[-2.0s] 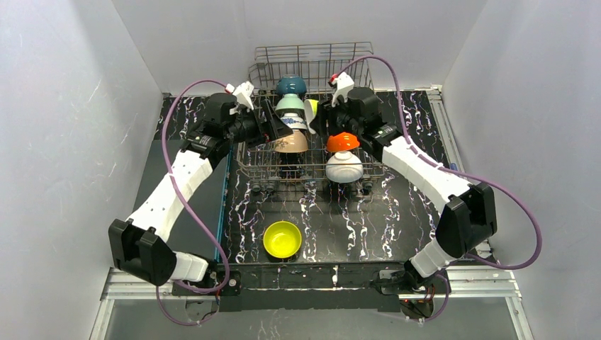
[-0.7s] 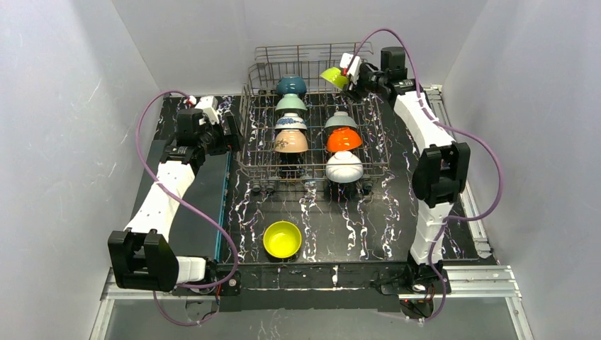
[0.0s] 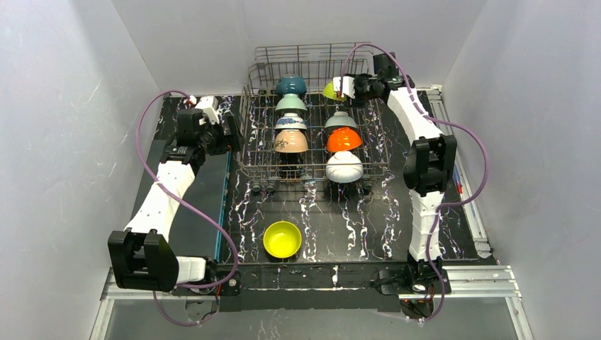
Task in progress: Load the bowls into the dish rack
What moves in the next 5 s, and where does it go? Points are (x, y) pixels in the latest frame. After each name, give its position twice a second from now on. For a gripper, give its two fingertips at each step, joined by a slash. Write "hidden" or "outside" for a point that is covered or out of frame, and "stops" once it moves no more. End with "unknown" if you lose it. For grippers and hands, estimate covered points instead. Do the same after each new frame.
lime green bowl with white interior: (334, 91) (333, 99) (332, 100) (322, 107) (317, 110) stops
robot's right gripper: (345, 102)/(345, 86) (344, 109)/(343, 94) (344, 109)/(343, 94) (346, 107)/(346, 83) (347, 105)/(352, 81) (339, 67)/(363, 54) (313, 75)/(335, 69) (303, 111)/(323, 105) (305, 109)/(326, 104) stops

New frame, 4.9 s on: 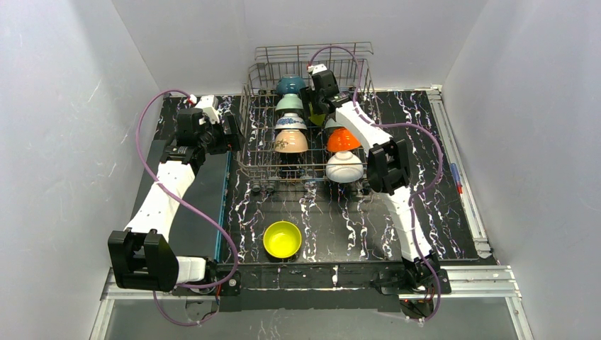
lime green bowl with white interior: (317, 113) (317, 113) (317, 113) (317, 113) (316, 113) (315, 112) (314, 110) (312, 107) (314, 96) (307, 113) (301, 126)
robot's left gripper: (221, 143)/(244, 138) (221, 143)/(244, 138) (221, 143)/(244, 138) (221, 143)/(244, 138) (221, 143)/(244, 138) (221, 143)/(244, 138) (221, 143)/(244, 138) (220, 143)/(244, 139) (225, 122)/(246, 115) (281, 132)/(297, 122) (292, 130)/(307, 118)
robot's right gripper: (308, 110)/(328, 104) (310, 109)/(326, 105) (310, 109)/(327, 105) (313, 94)/(328, 89) (315, 72)/(328, 69) (307, 99)/(323, 95) (309, 112)/(316, 111) (305, 112)/(305, 112) (310, 105)/(311, 105) (308, 131)/(309, 131) (302, 139)/(302, 138)

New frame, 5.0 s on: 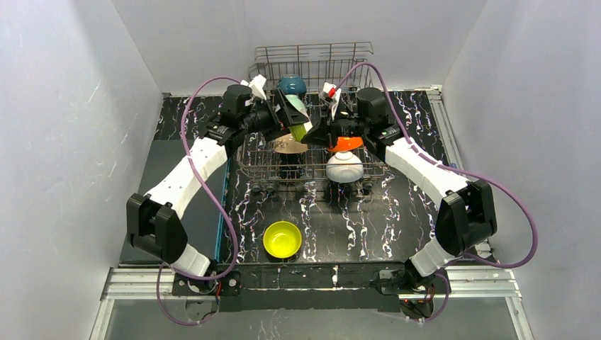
lime green bowl with white interior: (301, 126) (301, 128) (301, 124) (308, 118) (317, 96) (325, 80) (341, 82) (344, 88) (343, 93) (332, 86) (319, 91)
robot's left gripper: (292, 130)/(307, 118) (298, 133)/(309, 127) (297, 129)/(307, 124) (301, 121)/(312, 119) (310, 96)/(320, 100) (316, 85)/(325, 92) (332, 85)/(338, 95) (336, 87)/(341, 98) (333, 92)/(337, 103) (321, 85)/(325, 96) (309, 90)/(312, 103)
robot's right gripper: (302, 138)/(302, 138) (300, 139)/(300, 139) (298, 143)/(303, 134) (314, 126)/(326, 115) (346, 108)/(362, 106) (362, 118)/(384, 119) (365, 123)/(386, 124) (364, 123)/(386, 123) (362, 121)/(383, 120) (351, 106)/(371, 92) (344, 115)/(354, 88)

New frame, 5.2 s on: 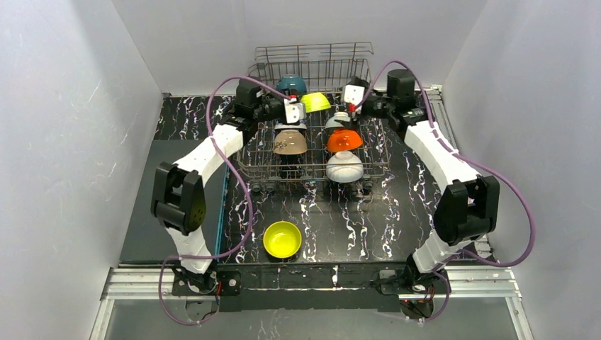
lime green bowl with white interior: (316, 102) (309, 112) (302, 122) (300, 123) (298, 122) (303, 116) (319, 103) (330, 93) (331, 87) (332, 99) (331, 100)
robot's left gripper: (305, 97)/(307, 110) (297, 115)/(297, 129) (298, 118)/(298, 131) (297, 117)/(297, 130) (299, 114)/(300, 127) (298, 110)/(299, 124) (290, 99)/(295, 127) (249, 103)/(266, 127) (237, 117)/(258, 134) stops
robot's right gripper: (334, 119)/(338, 90) (314, 138)/(312, 109) (309, 134)/(308, 109) (304, 135)/(303, 108) (301, 130)/(302, 111) (301, 127)/(302, 110) (322, 112)/(325, 96) (333, 99)/(336, 83) (331, 94)/(333, 78) (333, 107)/(334, 92) (334, 107)/(334, 92)

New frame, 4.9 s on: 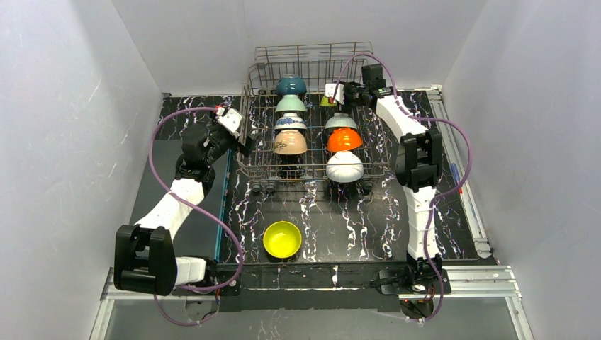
robot's left gripper: (237, 116)/(259, 132) (237, 116)/(259, 132) (238, 116)/(259, 133) (238, 117)/(259, 133) (238, 117)/(259, 134) (238, 117)/(259, 134) (238, 117)/(259, 134) (235, 113)/(257, 130) (252, 119)/(269, 142) (288, 189)/(295, 213) (284, 228)/(300, 246)
robot's right gripper: (333, 107)/(334, 92) (336, 105)/(336, 91) (339, 97)/(340, 82) (341, 94)/(342, 79) (341, 104)/(341, 89) (341, 105)/(341, 89) (341, 103)/(342, 79) (353, 99)/(357, 73) (352, 87)/(375, 66) (349, 107)/(371, 101) (346, 114)/(367, 111)

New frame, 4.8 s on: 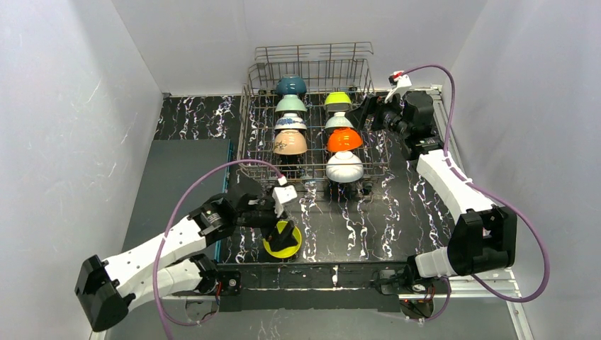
yellow bowl: (282, 239) (282, 239) (282, 239) (292, 234) (315, 184) (308, 129) (293, 125) (285, 130) (283, 130) (284, 130) (293, 127)
robot's left gripper: (288, 219)/(299, 241) (286, 241)/(303, 256) (294, 251)/(297, 254) (302, 250)/(302, 250) (324, 203)/(324, 204) (315, 139)/(315, 139) (297, 148)/(297, 149) (292, 148)/(292, 148) (292, 148)/(293, 149) (291, 149)/(291, 150) (286, 136)/(298, 163)
robot's right gripper: (347, 112)/(368, 109) (346, 115)/(366, 113) (346, 116)/(366, 114) (344, 114)/(364, 112) (341, 114)/(359, 111) (337, 112)/(353, 114) (317, 116)/(331, 118) (289, 132)/(301, 130) (280, 134)/(291, 134) (281, 135)/(291, 135) (294, 128)/(306, 128)

